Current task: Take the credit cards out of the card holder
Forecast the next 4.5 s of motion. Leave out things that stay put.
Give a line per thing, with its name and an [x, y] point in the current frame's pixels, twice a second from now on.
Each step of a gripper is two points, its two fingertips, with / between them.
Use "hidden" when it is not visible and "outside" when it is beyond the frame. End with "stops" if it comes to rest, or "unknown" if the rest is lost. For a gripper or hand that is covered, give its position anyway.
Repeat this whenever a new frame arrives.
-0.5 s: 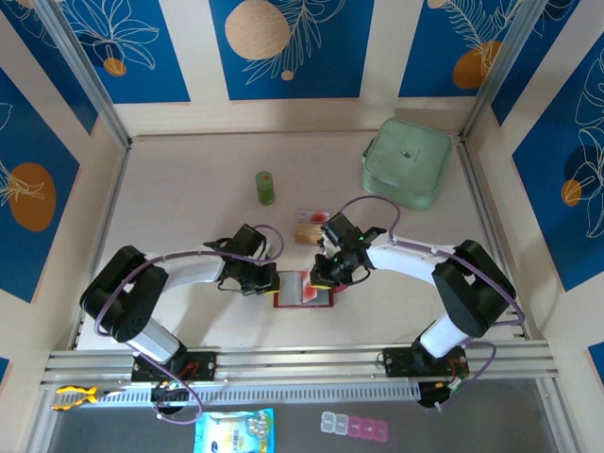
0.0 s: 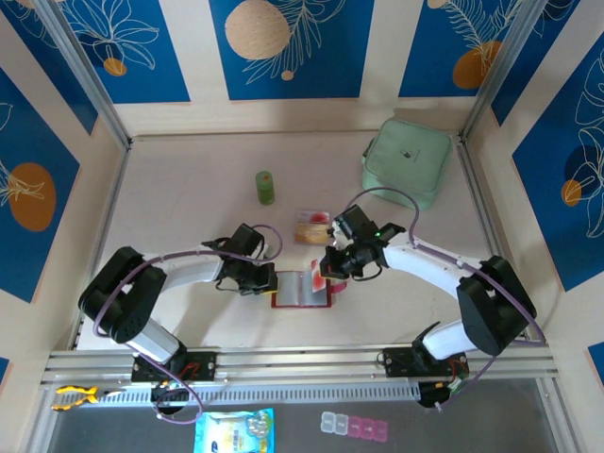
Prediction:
red and white credit card: [318, 276] [318, 246] [319, 216] [317, 212] [314, 215] stops
robot's left gripper: [275, 290]/[275, 289] [270, 290]/[271, 289] [262, 284]/[266, 283] [245, 287]/[250, 286] [228, 285]/[243, 281] [196, 257]/[229, 253] [167, 232]/[202, 231] [171, 216]/[204, 216] stops
robot's right gripper: [323, 274]/[323, 274] [334, 231]/[334, 231] [329, 210]/[329, 210] [324, 207]/[324, 206] [326, 210]/[327, 204] [340, 233]/[359, 209] [376, 225]/[406, 220] [381, 212]/[411, 210] stops

